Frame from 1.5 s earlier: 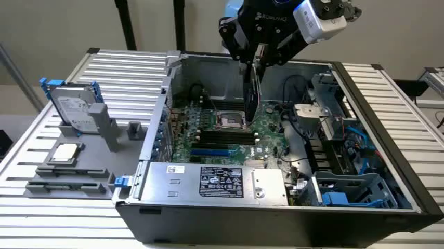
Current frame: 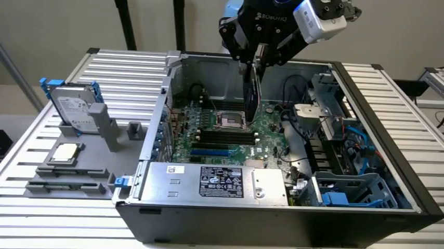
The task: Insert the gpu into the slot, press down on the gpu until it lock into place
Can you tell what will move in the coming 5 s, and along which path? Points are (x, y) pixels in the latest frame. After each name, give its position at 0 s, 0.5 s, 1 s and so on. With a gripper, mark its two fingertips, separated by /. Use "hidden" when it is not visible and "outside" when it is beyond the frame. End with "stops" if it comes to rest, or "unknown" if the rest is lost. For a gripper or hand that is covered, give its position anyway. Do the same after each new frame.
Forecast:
graphics card with black cooler: (251, 89) (251, 90) (251, 90) (250, 90) (249, 90) (247, 89) (246, 87) (245, 85) stops

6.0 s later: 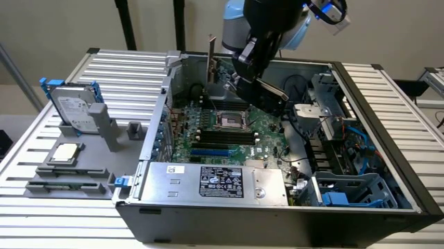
graphics card with black cooler: (243, 85) (242, 87) (241, 89) (240, 92) (238, 96) (237, 99) (235, 101) (233, 104) (231, 106) (228, 109) (226, 111)
gripper: (252, 80)/(248, 85) (251, 82)/(247, 87) (249, 84)/(247, 89) (248, 86)/(246, 92) (246, 89)/(245, 94) (245, 92)/(244, 98) (244, 94)/(244, 100) (242, 96)/(242, 102) (239, 99)/(239, 105) (237, 101)/(237, 107) (236, 103)/(235, 110)

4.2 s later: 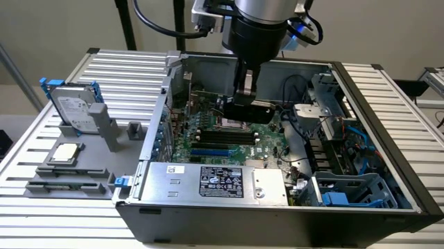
graphics card with black cooler: (230, 107) (228, 110) (225, 112) (222, 114) (218, 117) (213, 120) (212, 123) (211, 126) (211, 129) (210, 132) (210, 134)
gripper: (238, 100)/(238, 106) (237, 102)/(237, 108) (234, 104)/(234, 111) (231, 106)/(230, 113) (227, 108)/(226, 115) (221, 112)/(221, 119) (221, 116)/(221, 122) (220, 119)/(220, 125) (220, 122)/(220, 128) (220, 125)/(220, 131) (219, 127)/(219, 133)

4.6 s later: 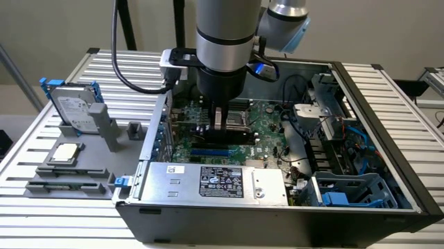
gripper: (219, 125)/(219, 131) (219, 128)/(219, 134) (219, 130)/(219, 136) (219, 131)/(219, 137) stops

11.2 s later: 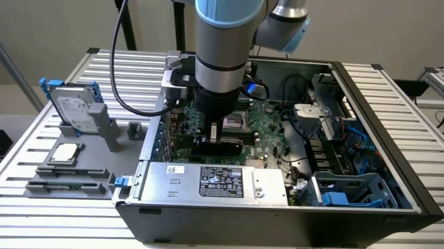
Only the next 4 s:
gripper: (215, 135)/(215, 144) (215, 130)/(215, 138) (214, 131)/(214, 133) (212, 131)/(212, 131) (211, 132)/(211, 132) (210, 133)/(210, 133) (210, 133)/(210, 133) (210, 128)/(210, 128) (210, 120)/(210, 121)

